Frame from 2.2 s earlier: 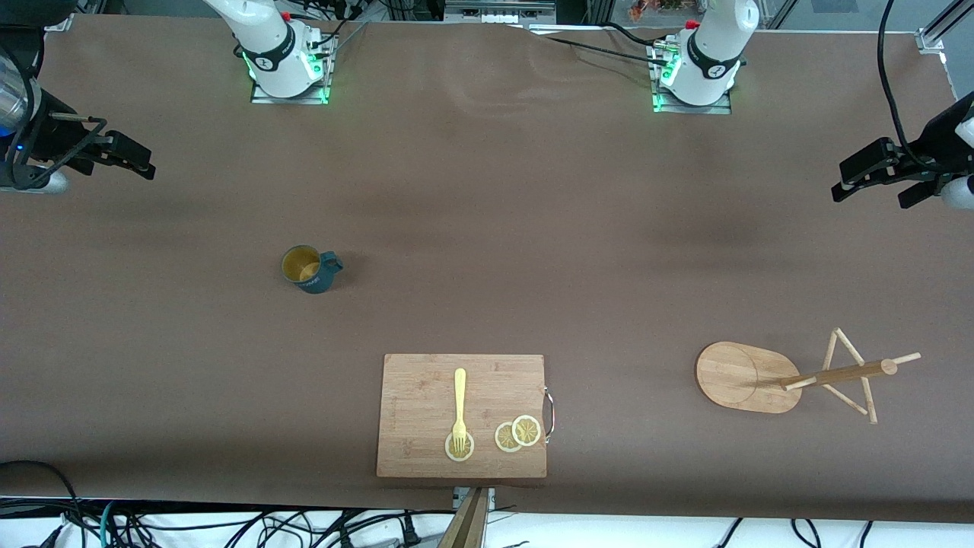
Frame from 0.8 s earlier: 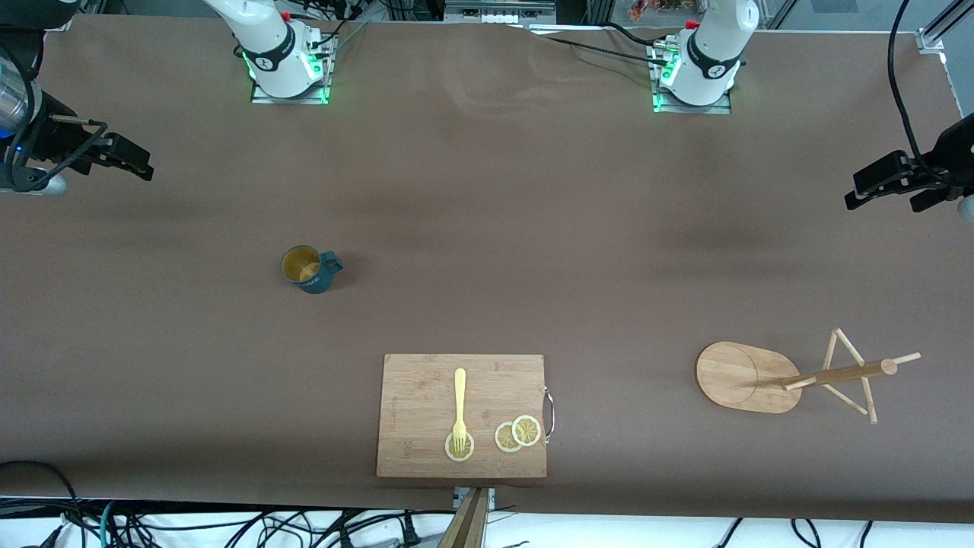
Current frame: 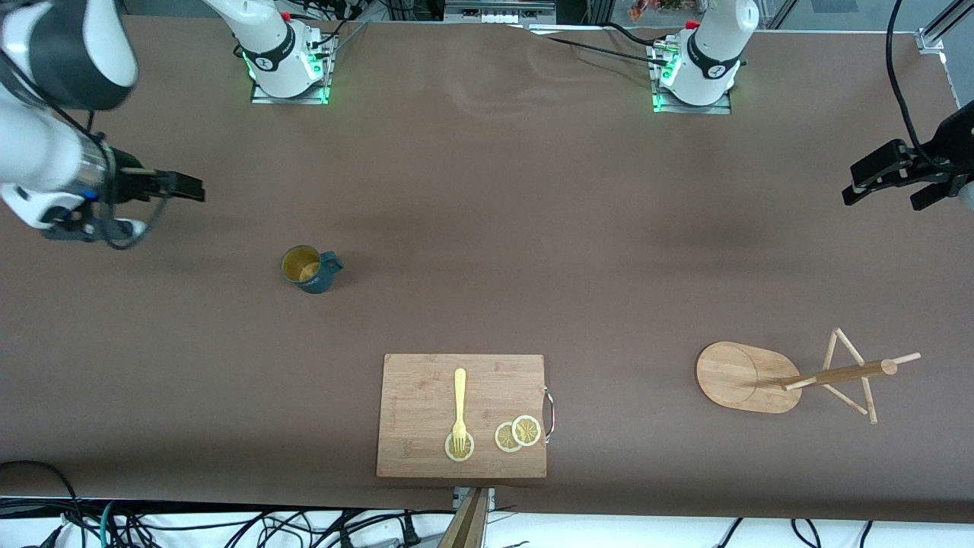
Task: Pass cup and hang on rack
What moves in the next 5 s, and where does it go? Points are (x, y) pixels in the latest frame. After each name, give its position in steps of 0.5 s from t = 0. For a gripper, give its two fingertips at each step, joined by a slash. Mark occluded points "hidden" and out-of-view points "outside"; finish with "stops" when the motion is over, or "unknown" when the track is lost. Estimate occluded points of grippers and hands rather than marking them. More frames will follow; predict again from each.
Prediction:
teal mug with yellow interior: (310, 269) (310, 269) (310, 269) (309, 268) (312, 258) (422, 250) (525, 243) (538, 241) stops
robot's left gripper: (847, 198)/(909, 202) (849, 195)/(911, 200) (849, 200)/(910, 205) (849, 200)/(911, 205) (849, 200)/(911, 205) (849, 200)/(910, 205) (849, 200)/(910, 205) (851, 202)/(912, 207) (834, 203)/(895, 209) (762, 195)/(822, 207) (736, 214)/(791, 227)
robot's right gripper: (150, 197)/(201, 197) (222, 260)/(269, 249) (250, 267)/(287, 256) (275, 273)/(286, 270) (274, 262)/(275, 262) (375, 246)/(377, 247) (498, 241)/(500, 242) (521, 236)/(524, 236) (491, 236)/(526, 243) (372, 229)/(420, 241) (227, 240)/(281, 244)

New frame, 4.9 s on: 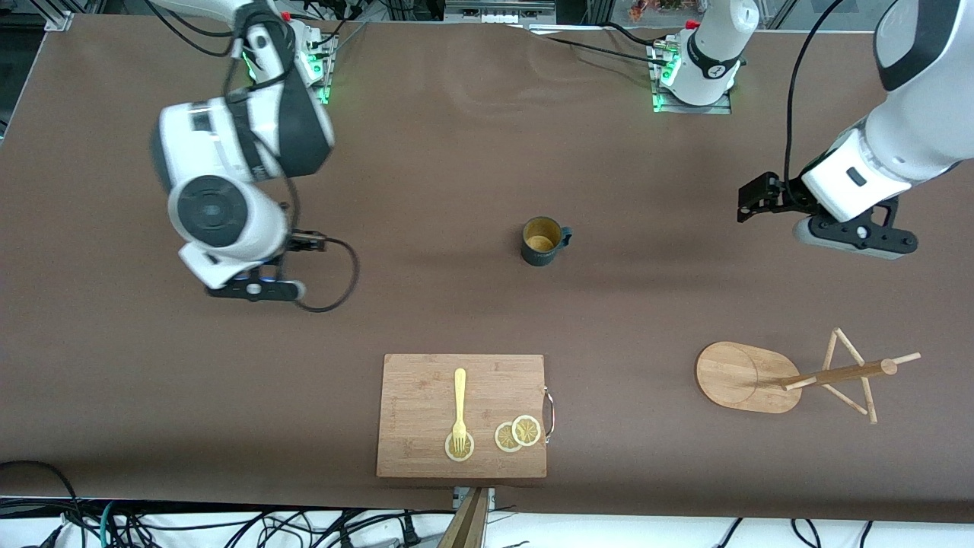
robot's left gripper: (741, 215)/(797, 226) (713, 216)/(762, 236) (670, 208)/(705, 237) (640, 206)/(661, 244) (632, 212)/(639, 254) (602, 211)/(600, 250) (577, 211)/(573, 247) (575, 216)/(571, 251) (575, 219)/(570, 255) (566, 215)/(561, 249) (560, 221)/(557, 246)
robot's right gripper: (251, 240)/(305, 244) (155, 233)/(209, 237) (119, 211)/(172, 210) (85, 188)/(143, 187) (64, 182)/(122, 184) (63, 184)/(121, 185) (64, 183)/(123, 184) stops

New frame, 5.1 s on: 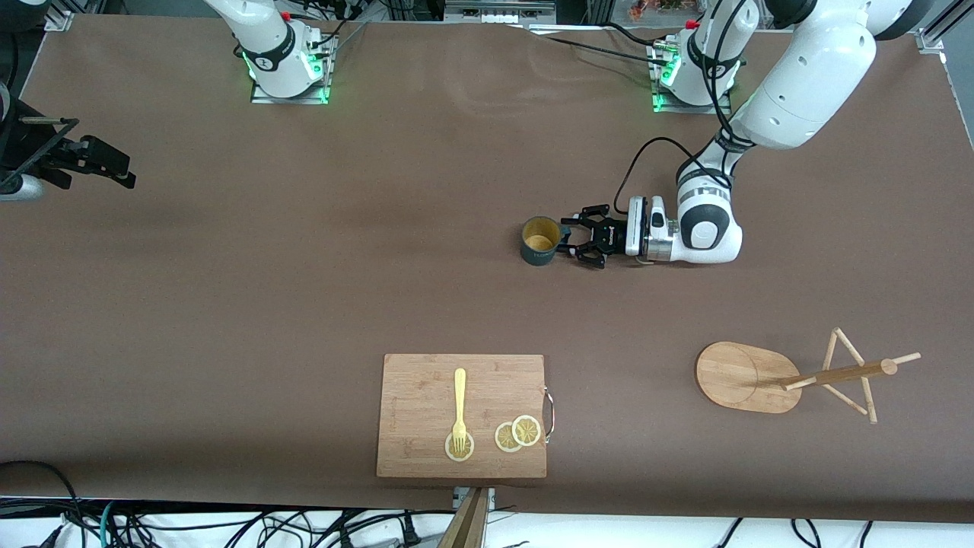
teal mug with yellow interior: (543, 241) (549, 251) (556, 262) (592, 264) (653, 259) (711, 252) (748, 233) (778, 241) (807, 258) (824, 277) (825, 289)
robot's left gripper: (560, 222)/(557, 247) (557, 230)/(556, 239) (556, 238)/(556, 241) (572, 246)/(572, 248) (616, 232)/(616, 234) (709, 220)/(709, 222) (754, 203)/(753, 206) (793, 215)/(792, 217) (832, 238)/(829, 240) (849, 260)/(846, 261) (849, 271)/(846, 272)

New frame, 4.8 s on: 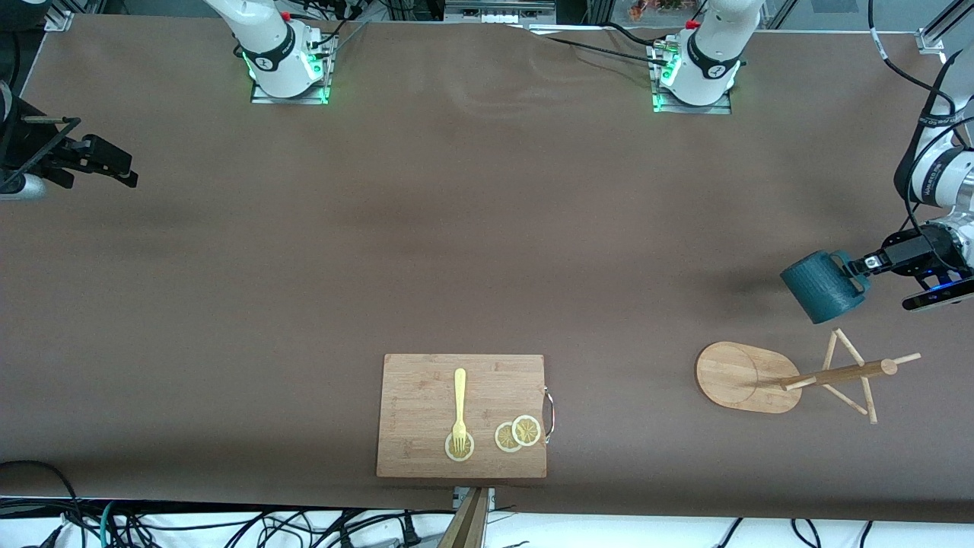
teal mug with yellow interior: (823, 286) (828, 294) (840, 307) (846, 317) (844, 325) (843, 331) (839, 337) (831, 341) stops
robot's left gripper: (851, 268)/(848, 270) (855, 277)/(853, 278) (871, 293)/(868, 294) (875, 303)/(872, 304) (878, 313)/(874, 314) (876, 318)/(872, 319) (889, 319)/(866, 323) (918, 312)/(859, 323) (874, 278)/(839, 299) (911, 223)/(899, 254) (952, 155)/(970, 195)

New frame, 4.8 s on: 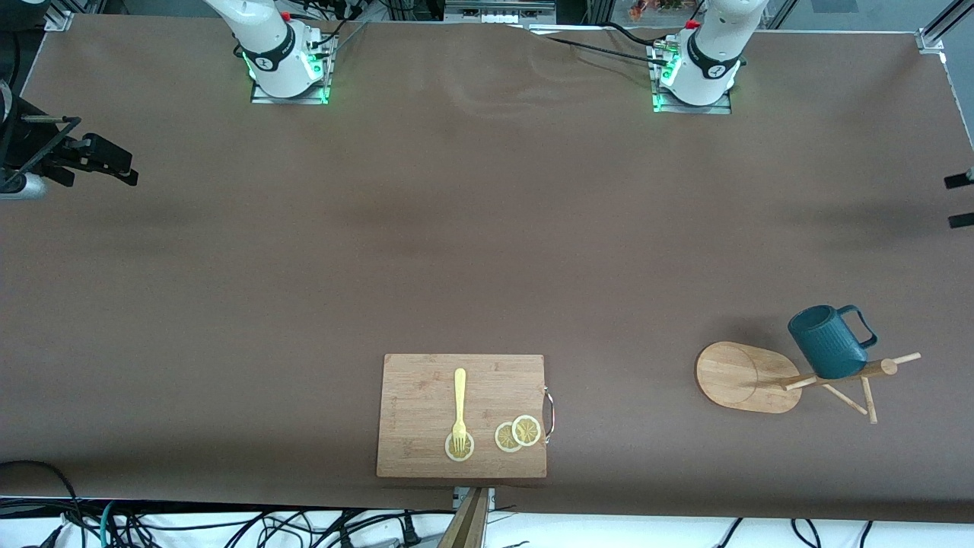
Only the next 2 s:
robot's left gripper: (943, 186)/(947, 222) (940, 120)/(972, 156) (866, 104)/(925, 113) (825, 147)/(883, 146) (825, 148)/(883, 146)

